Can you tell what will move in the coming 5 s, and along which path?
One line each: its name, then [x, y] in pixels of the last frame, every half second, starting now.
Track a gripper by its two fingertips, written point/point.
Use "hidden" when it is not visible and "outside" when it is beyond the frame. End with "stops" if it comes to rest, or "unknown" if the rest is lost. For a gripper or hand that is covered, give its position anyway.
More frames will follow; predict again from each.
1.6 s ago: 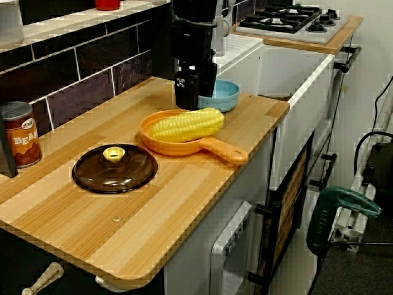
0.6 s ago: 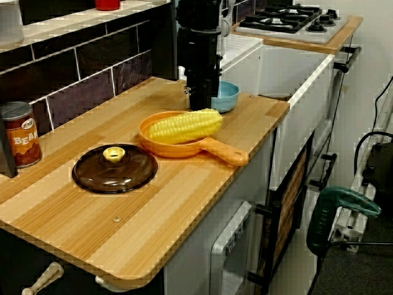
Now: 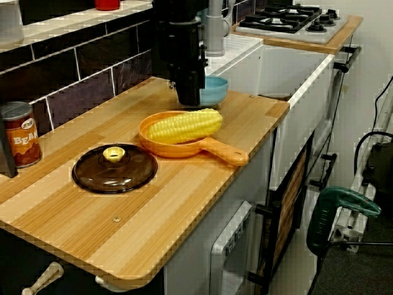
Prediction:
light blue bowl: [203, 91] [197, 58] [180, 34] [148, 22] [115, 10] [113, 5] [110, 1] [105, 1] [100, 2] [95, 2] [92, 3]
black robot gripper: [190, 103]/[197, 92] [181, 73]/[188, 60] [162, 50]/[170, 36] [130, 39]/[139, 24] [97, 28]/[107, 12] [97, 21]/[105, 6] [95, 17]/[101, 2] [90, 17]/[96, 2] [86, 17]/[91, 2] [82, 17]/[87, 2] [79, 20]/[84, 4]

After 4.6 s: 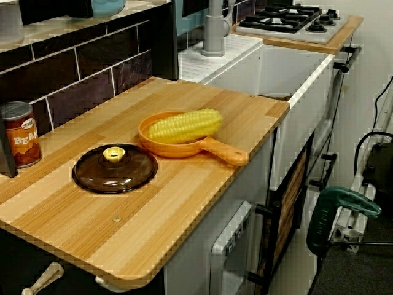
light blue bowl: [95, 2] [91, 3] [88, 4] [85, 5] stops
black robot gripper: [82, 17]/[87, 2] [79, 20]/[84, 5] [76, 24]/[81, 8] [72, 28]/[78, 12] [73, 29]/[78, 12] [75, 29]/[80, 12] [77, 29]/[83, 11] [81, 26]/[88, 8] [86, 24]/[94, 4] [89, 22]/[98, 2] outside

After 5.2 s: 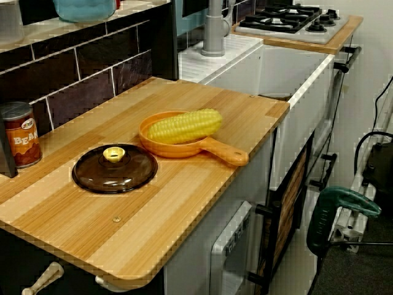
yellow toy corn cob: [185, 127] [185, 127] [185, 127] [185, 127] [185, 127] [185, 127] [185, 127] [185, 127] [184, 127] [179, 127] [174, 127]
black robot gripper: outside outside outside [163, 79]/[182, 63] [161, 87]/[185, 74] [165, 102]/[189, 87] [170, 116]/[194, 100] [172, 126]/[195, 109] [172, 133]/[195, 116] [167, 129]/[187, 115] [161, 125]/[179, 113]

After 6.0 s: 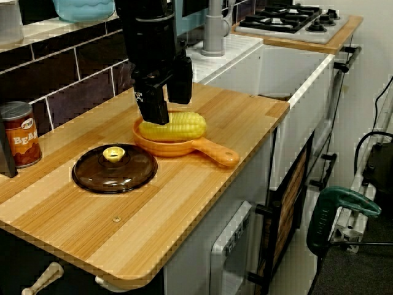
yellow toy corn cob: [174, 127] [177, 125] [180, 123] [183, 121] [181, 92] [191, 84] [200, 82] [208, 86] [209, 93] [208, 101] [206, 107]
black robot gripper: [157, 122]/[180, 102] [163, 126]/[184, 107] [168, 130]/[188, 111] [173, 134]/[193, 116] [170, 106]/[190, 86] [182, 96]/[201, 79] [192, 92]/[211, 77] [200, 96]/[219, 80] [199, 103]/[218, 87] [195, 111]/[214, 95] [191, 113]/[210, 96]

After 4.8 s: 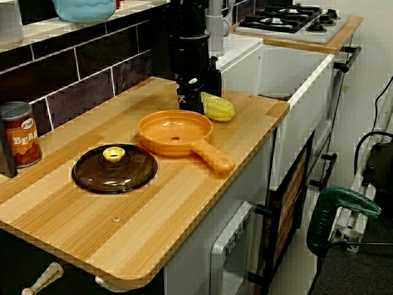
black robot gripper: [193, 116]/[212, 100] [187, 109]/[205, 91] [177, 111]/[196, 93] [165, 115]/[186, 96] [154, 120]/[176, 100] [137, 130]/[161, 110] [121, 139]/[147, 119] [110, 147]/[137, 126] [102, 153]/[130, 132] [97, 159]/[124, 138] [101, 161]/[123, 145]

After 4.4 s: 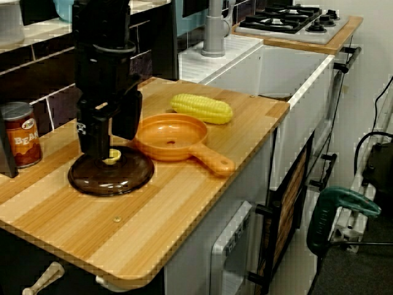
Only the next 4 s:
orange frying pan: [177, 141] [178, 140] [178, 140] [182, 138] [187, 135] [186, 136] stops
brown lid with yellow knob: [111, 170] [111, 169] [112, 169] [115, 161] [120, 149] [138, 140] [155, 131] [173, 122] [194, 125]
black robot gripper: [96, 158]/[125, 137] [100, 161]/[123, 144] [105, 164]/[121, 151] [109, 158]/[124, 146] [114, 146]/[129, 133] [131, 136]/[147, 124] [149, 127]/[165, 115] [167, 117]/[182, 106] [189, 119]/[203, 110]

